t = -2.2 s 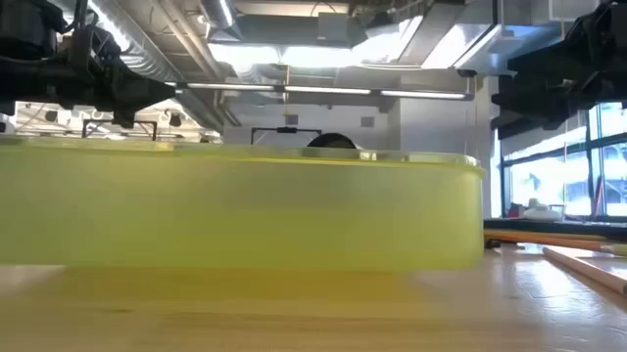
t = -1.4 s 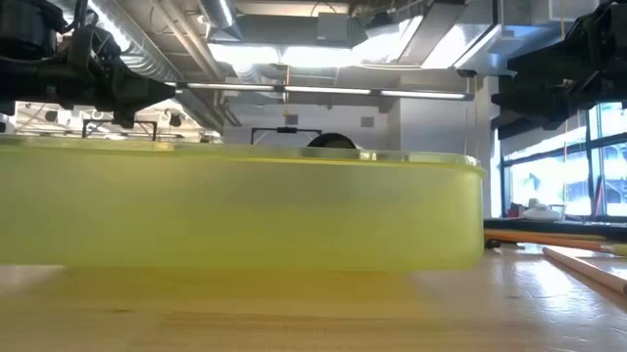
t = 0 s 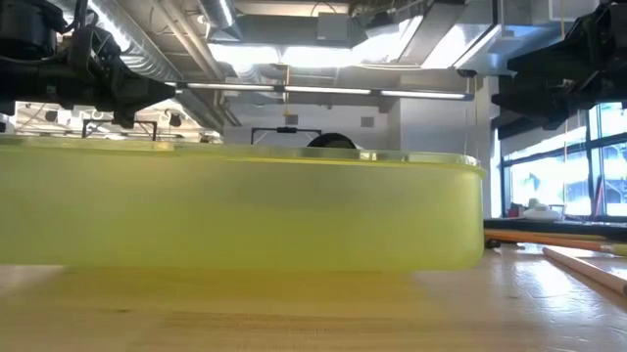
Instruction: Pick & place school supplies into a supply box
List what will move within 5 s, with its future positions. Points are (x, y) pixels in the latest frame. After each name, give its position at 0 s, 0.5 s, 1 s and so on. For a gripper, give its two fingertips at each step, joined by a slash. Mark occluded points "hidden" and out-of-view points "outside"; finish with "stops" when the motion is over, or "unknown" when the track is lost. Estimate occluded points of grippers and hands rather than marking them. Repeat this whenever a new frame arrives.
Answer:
robot's left gripper: (175, 92)/(175, 92) (177, 88)/(177, 88) (177, 91)/(175, 84) (177, 99)/(176, 88) (177, 101)/(176, 87) (177, 98)/(177, 77) (198, 116)/(198, 103) (203, 174)/(184, 174) (181, 220)/(158, 221) (167, 236)/(153, 236) (158, 236)/(157, 237)
robot's right gripper: (503, 67)/(490, 98) (503, 66)/(490, 99) (503, 66)/(490, 99) (503, 66)/(490, 99) (503, 66)/(490, 99) (503, 67)/(490, 99) (495, 78)/(491, 105) stops

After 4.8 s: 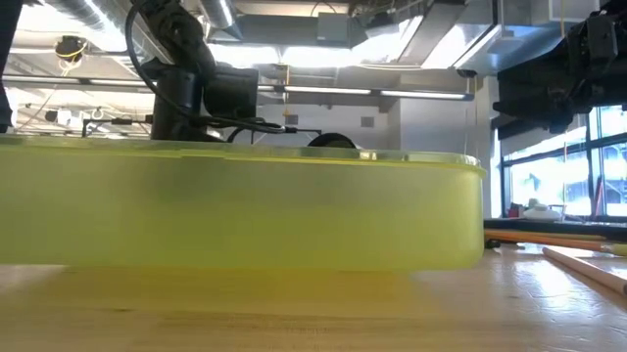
black and white pen: hidden hidden hidden (210, 109) (228, 139) (230, 205) (233, 235) (235, 241) stops
robot's left gripper: (162, 236)/(156, 237) (151, 224)/(150, 224) (193, 160)/(192, 159) (254, 75)/(254, 73) (308, 157)/(309, 156) (286, 217)/(286, 216) (285, 234)/(285, 235) (284, 233)/(283, 234) (284, 95)/(272, 77) (123, 53)/(86, 42) (21, 158)/outside

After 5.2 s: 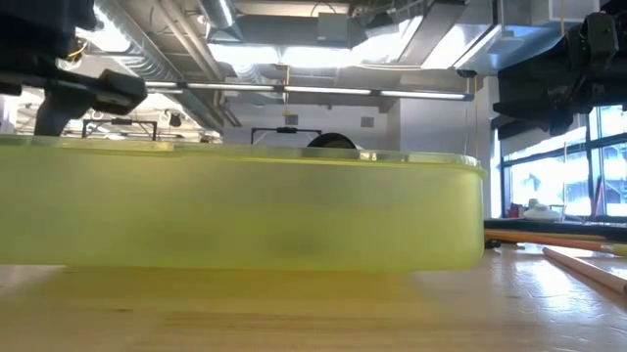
pink-handled scissors: hidden hidden hidden hidden hidden hidden (128, 53) (302, 66) (298, 147) (297, 196) (297, 235)
robot's left gripper: (30, 184)/outside (21, 203)/outside (5, 244)/outside (1, 251)/outside outside outside (225, 28)/(223, 17) (365, 68)/(365, 58) (347, 169)/(345, 165) (340, 220)/(339, 218) (340, 233)/(337, 232)

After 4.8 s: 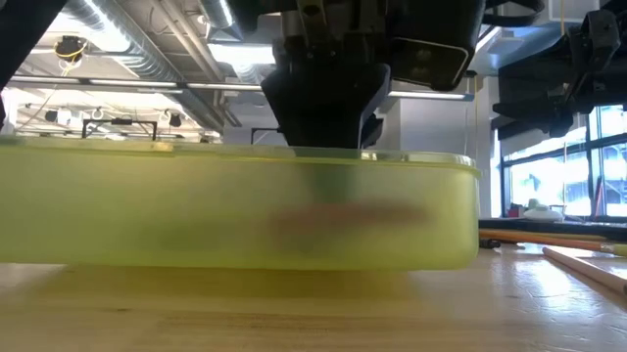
translucent yellow supply box: (235, 206) (237, 225) (238, 241) stops
black and white pen: (232, 242) (232, 252) (231, 260) stops
pink-handled scissors: (296, 225) (299, 250) (302, 271) stops
robot's left gripper: (340, 234)/(338, 232) (338, 234)/(335, 230) (332, 68)/(328, 40) outside outside outside outside (176, 29)/(170, 15) (177, 24)/(172, 7) stops
robot's right gripper: (496, 74)/(491, 106) (496, 74)/(491, 106) (497, 72)/(491, 105) (503, 50)/(490, 94) (494, 58)/(494, 95) (494, 43)/(494, 80) (453, 19)/(462, 45) (498, 92)/(508, 106) (499, 168)/(504, 166) (507, 214)/(498, 209) (508, 246)/(503, 241)

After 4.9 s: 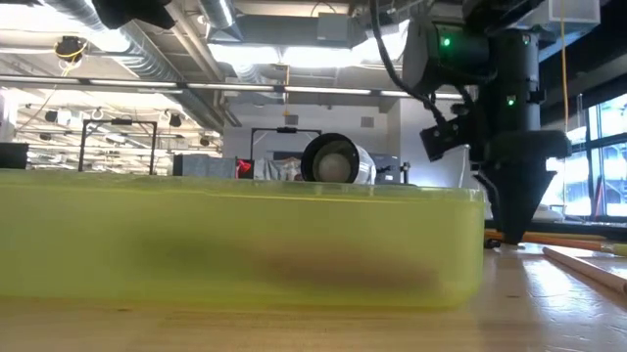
translucent yellow supply box: (238, 241) (238, 241) (238, 241) (238, 241) (238, 241) (238, 241) (247, 242) (252, 244) stops
pink-handled scissors: (302, 271) (302, 271) (302, 271) (302, 271) (302, 271) (302, 271) (313, 272) (319, 273) stops
orange pencil with yellow eraser cap: (549, 241) (549, 241) (483, 169) (417, 98) (351, 26) (303, 117) (306, 180) (310, 193) (297, 258) (294, 274) (294, 274)
robot's left gripper: (173, 24)/(169, 5) (176, 25)/(173, 6) (178, 25)/(176, 7) (178, 25)/(175, 7) (136, 24)/outside (42, 12)/outside (37, 25)/outside (77, 38)/(54, 9) (79, 32)/(55, 2) (36, 7)/outside (36, 20)/outside
robot's right gripper: (507, 242)/(501, 237) (508, 246)/(507, 245) (518, 241)/(518, 241) (436, 136)/(436, 137) (313, 3)/(313, 6) (255, 102)/(256, 106) (266, 179)/(269, 184) (267, 191)/(270, 197) (267, 188)/(273, 201) (325, 19)/(328, 34) (439, 15)/(438, 28)

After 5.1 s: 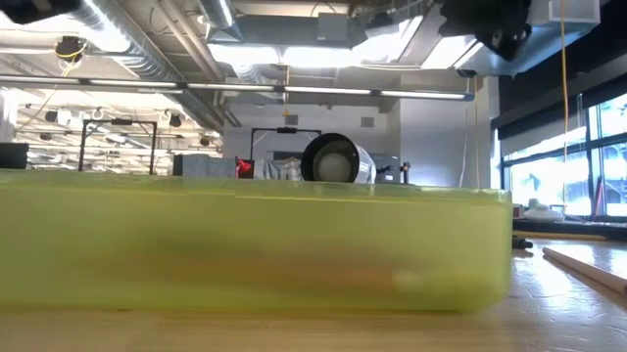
robot's right gripper: (440, 19)/(439, 33) (433, 43)/(434, 55) (432, 45)/(433, 57) (432, 45)/(433, 57) (434, 45)/(434, 57) stops

